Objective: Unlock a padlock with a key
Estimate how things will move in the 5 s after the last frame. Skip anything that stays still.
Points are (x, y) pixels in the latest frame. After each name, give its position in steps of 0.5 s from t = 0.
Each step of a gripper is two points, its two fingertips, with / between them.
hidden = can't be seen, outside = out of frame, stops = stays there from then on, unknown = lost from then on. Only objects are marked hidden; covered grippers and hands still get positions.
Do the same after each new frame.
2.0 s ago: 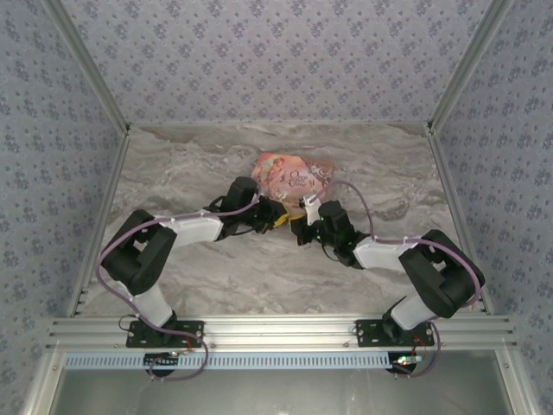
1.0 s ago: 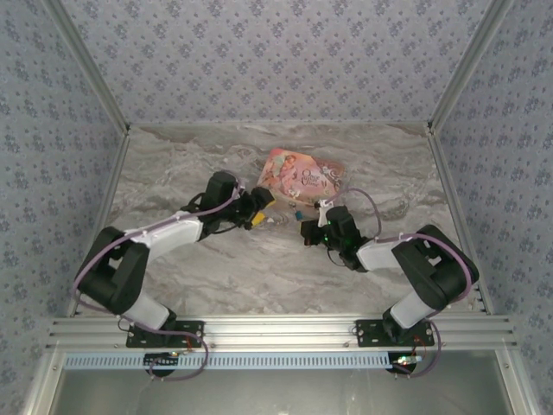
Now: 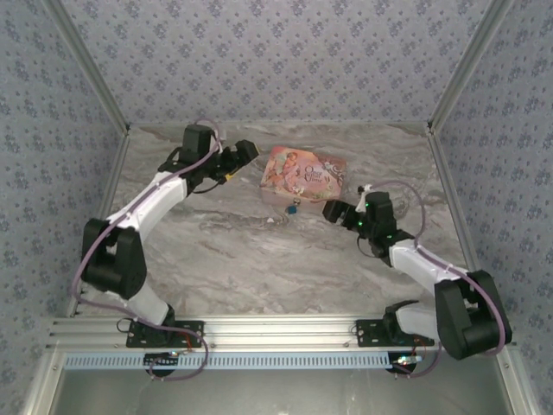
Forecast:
pink illustrated box: (303, 179) (303, 179) (299, 177) (282, 185) (280, 186) (279, 186) stops
small blue padlock with key: (292, 209) (292, 209) (291, 207) (287, 216) (287, 216) hidden hidden hidden hidden (284, 220) (284, 220)
robot's left gripper: (237, 167)/(256, 151) (258, 173)/(276, 158) (261, 177)/(278, 164) (248, 210)/(267, 196) (232, 194)/(251, 179) (239, 208)/(257, 191) stops
robot's right gripper: (327, 204)/(349, 211) (330, 189)/(349, 199) (315, 178)/(334, 185) (299, 172)/(319, 177) (318, 176)/(338, 178) (285, 215)/(301, 213) (279, 210)/(294, 207) (277, 210)/(287, 208) (280, 211)/(287, 209) (281, 213)/(285, 211) (285, 212)/(285, 212)

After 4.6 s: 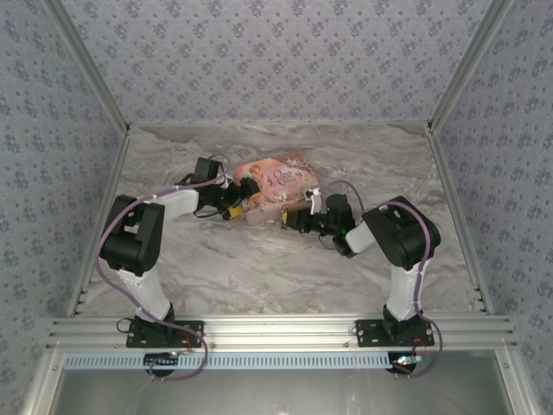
small blue padlock with key: (284, 220) (284, 220) (288, 217) (291, 210) (303, 195) (314, 195) (318, 234) (320, 267) stops
robot's left gripper: (243, 208)/(259, 191) (243, 208)/(259, 192) (242, 210)/(258, 194) (243, 212)/(258, 195) (243, 212)/(258, 196) (228, 212)/(245, 194) (198, 199)/(219, 181) (192, 203)/(214, 185) (171, 195)/(194, 177) (138, 205)/(169, 192) (147, 209)/(178, 201)
robot's right gripper: (282, 213)/(285, 212) (286, 212)/(286, 212) (291, 209)/(291, 209) (295, 202)/(295, 202) (308, 189)/(308, 189) (319, 189)/(319, 189) (317, 229)/(318, 229) (315, 256)/(324, 256) (335, 220)/(358, 220) (367, 213)/(401, 214) (378, 213)/(409, 217)

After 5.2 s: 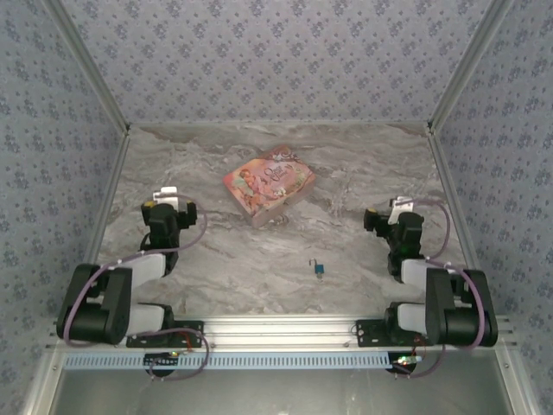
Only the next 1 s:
robot's right gripper: (373, 208)/(403, 211) (370, 192)/(399, 193) (368, 195)/(397, 196)

